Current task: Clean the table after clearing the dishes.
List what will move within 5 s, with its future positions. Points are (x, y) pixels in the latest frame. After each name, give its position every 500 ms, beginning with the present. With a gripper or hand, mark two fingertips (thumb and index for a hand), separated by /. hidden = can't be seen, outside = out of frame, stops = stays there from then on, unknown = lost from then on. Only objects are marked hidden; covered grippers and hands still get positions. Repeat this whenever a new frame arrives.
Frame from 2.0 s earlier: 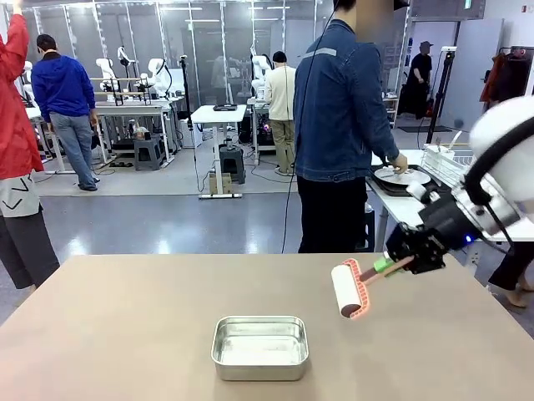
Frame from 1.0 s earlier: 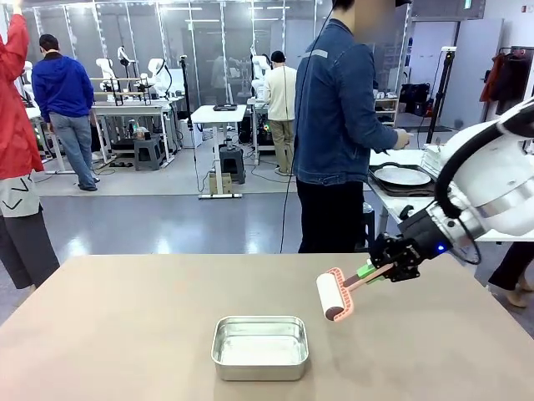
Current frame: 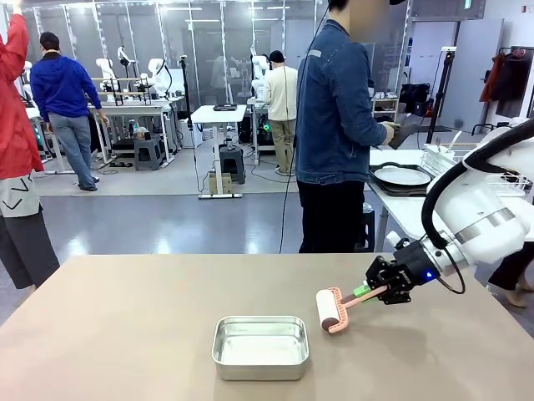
pink lint roller: (341, 307) (388, 307) (443, 307) (456, 306) (466, 305) (466, 304) (502, 294) (526, 273) (526, 264) stops
white plate: (402, 175) (402, 175) (402, 175) (402, 175) (402, 175) (402, 175) (399, 173) (396, 162) (399, 154) (404, 148) (402, 147)
gray dish mitt: (400, 135) (397, 138) (389, 139) (380, 143) (373, 147) (378, 151) (384, 151) (390, 145) (392, 142) (392, 145) (415, 136)
white-handled utensil: (404, 129) (401, 128) (402, 126) (431, 135) (454, 141) stops
hand on the left: (395, 128)/(397, 132) (393, 128)/(393, 133) (398, 127)/(399, 132) (431, 125)/(432, 131) (454, 129)/(455, 136) (434, 158)/(437, 165) (415, 169)/(415, 176) (402, 154)/(399, 162) (400, 143)/(397, 152) stops
hand on the right: (400, 126)/(414, 129) (403, 127)/(413, 134) (399, 124)/(407, 133) outside outside outside outside outside outside outside (403, 137)/(409, 135)
robot's right gripper: (361, 301)/(357, 295) (415, 301)/(410, 296) (471, 296)/(464, 292) (482, 294)/(474, 290) (482, 294)/(474, 290) (482, 292)/(474, 288) (518, 284)/(509, 280) outside outside stops

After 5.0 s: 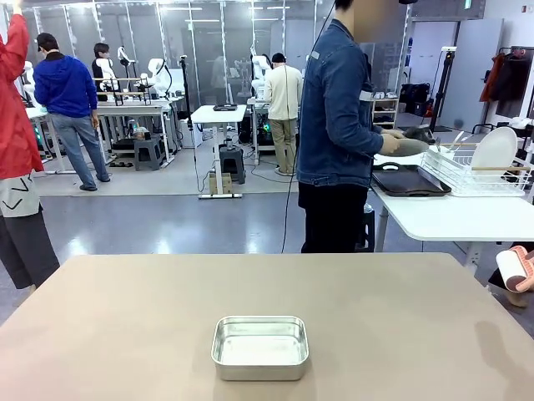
pink lint roller: (526, 265) (487, 231) (403, 230) (355, 255) (345, 271) (314, 278) (263, 291) (261, 313) (258, 320) stops
white plate: (402, 147) (435, 134) (464, 140) (477, 148) (477, 152) stops
gray dish mitt: (415, 136) (391, 140) hidden hidden hidden hidden (377, 157) hidden hidden hidden hidden
hand on the left: (400, 140)/(398, 148) (422, 129)/(423, 137) (466, 116)/(467, 125) outside outside outside (406, 180)/(404, 189) (348, 200)/(352, 206) (348, 202)/(353, 206) (354, 198)/(359, 202) outside
hand on the right: (403, 137)/(409, 135) (399, 121)/(398, 133) outside outside outside outside outside outside outside outside outside
robot's right gripper: outside (507, 216)/(499, 214) (419, 183)/(413, 185) (352, 238)/(350, 243) (351, 244)/(350, 250) (331, 239)/(330, 245) (262, 269)/(262, 275) (257, 293)/(257, 298) (255, 298)/(255, 303) (256, 302)/(255, 308) (256, 284)/(253, 300)

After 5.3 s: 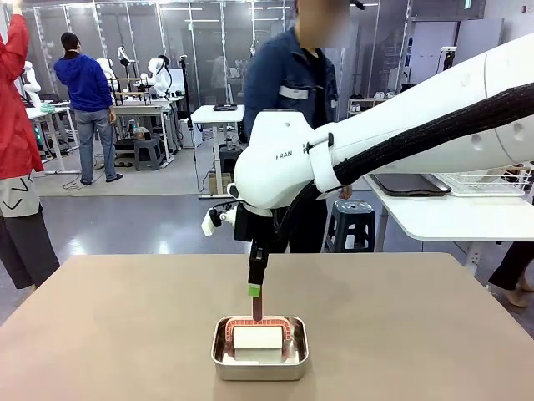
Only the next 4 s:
hand on the left: outside (199, 215)/(195, 222) (206, 222)/(203, 229) (206, 236)/(203, 244) (209, 246)/(205, 254) (186, 249)/(181, 257) (190, 250)/(186, 258) stops
hand on the right: (340, 196)/(345, 200) (305, 217)/(306, 222) (300, 226)/(300, 233) (302, 242)/(305, 249) (302, 249)/(306, 257) (280, 249)/(285, 257) (281, 250)/(286, 258) (284, 250)/(289, 258) (287, 250)/(292, 258)
robot's right gripper: (256, 274)/(252, 293) (259, 267)/(254, 290) (258, 267)/(254, 290) (262, 251)/(254, 270) (349, 207)/(343, 193) (507, 250)/(512, 215) outside outside outside

